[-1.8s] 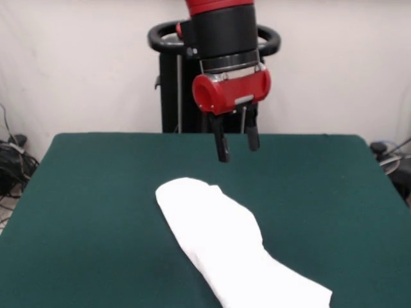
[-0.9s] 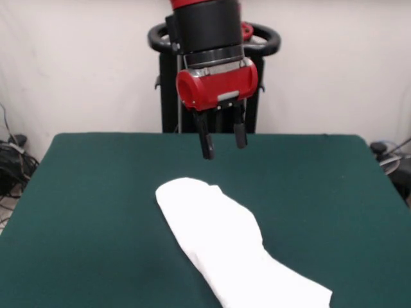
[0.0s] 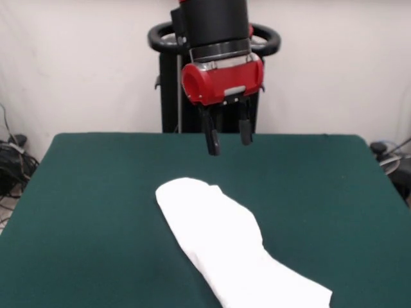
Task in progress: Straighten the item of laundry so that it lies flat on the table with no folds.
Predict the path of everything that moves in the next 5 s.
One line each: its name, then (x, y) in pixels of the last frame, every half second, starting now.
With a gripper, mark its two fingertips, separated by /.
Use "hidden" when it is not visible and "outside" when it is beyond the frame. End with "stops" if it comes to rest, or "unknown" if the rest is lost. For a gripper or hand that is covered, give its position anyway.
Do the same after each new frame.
gripper: (247, 141)/(226, 149) (255, 141)/(235, 149) (254, 139)/(233, 147) (249, 138)/(229, 145) (242, 137)/(220, 145) (244, 137)/(222, 144) (259, 125)/(237, 132) (254, 120)/(231, 126) (254, 118)/(231, 124) (254, 114)/(231, 120) (255, 113)/(231, 119)

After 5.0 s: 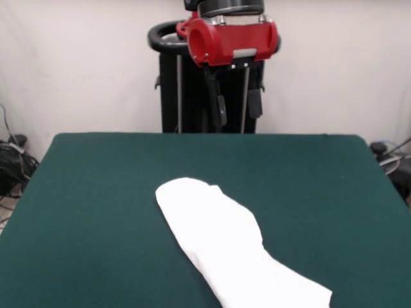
gripper: (255, 113)/(231, 119) (258, 112)/(234, 118) (268, 99)/(241, 104) (293, 83)/(262, 86) (300, 97)/(273, 100) (275, 101)/(275, 101) (264, 102)/(264, 102) (241, 98)/(241, 98) (250, 100)/(250, 100) (250, 107)/(250, 107) (242, 122)/(242, 122)

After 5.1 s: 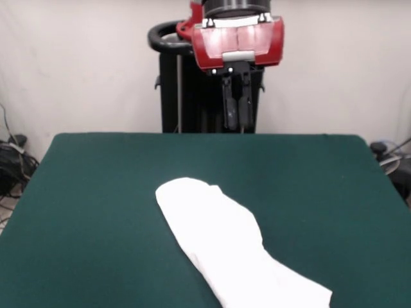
gripper: (243, 123)/(243, 123) (254, 125)/(254, 125) (248, 125)/(248, 125) (250, 123)/(250, 123) (273, 115)/(273, 115) (294, 100)/(294, 100) (297, 91)/(297, 91) (297, 90)/(297, 90) (322, 87)/(322, 87) (353, 86)/(353, 86) (343, 88)/(343, 88)

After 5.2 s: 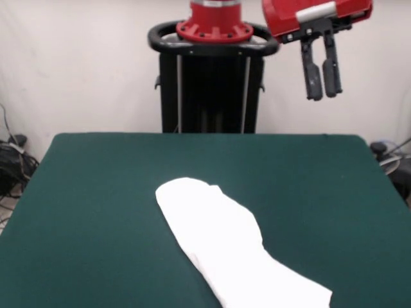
gripper: (327, 91)/(327, 91) (294, 96)/(294, 96) (276, 95)/(276, 95) (282, 93)/(282, 93) (289, 104)/(289, 104) (293, 116)/(293, 116) (284, 122)/(284, 122) (281, 123)/(281, 123) (270, 124)/(270, 124) (253, 125)/(253, 125) (228, 128)/(228, 128)

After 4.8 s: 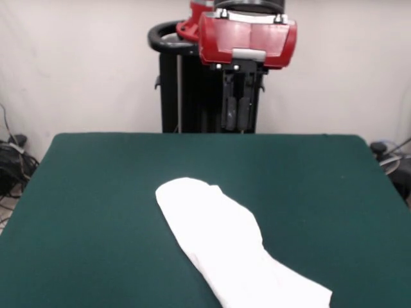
gripper: (240, 126)/(240, 126) (218, 129)/(218, 129) (213, 156)/(213, 156) (222, 193)/(222, 193) (247, 210)/(247, 210) (249, 218)/(249, 218) (236, 211)/(236, 211) (233, 216)/(233, 216) (223, 207)/(223, 207) (215, 198)/(215, 198) (212, 204)/(212, 204)

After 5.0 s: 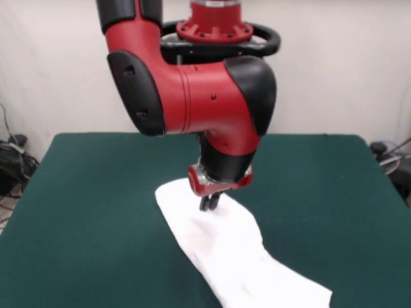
gripper: (210, 208)/(210, 208) (215, 208)/(199, 213) (213, 204)/(196, 210) (205, 202)/(188, 209) (190, 197)/(172, 204) (190, 185)/(172, 192) (195, 174)/(178, 181) (198, 174)/(182, 182) (201, 187)/(185, 195) stops

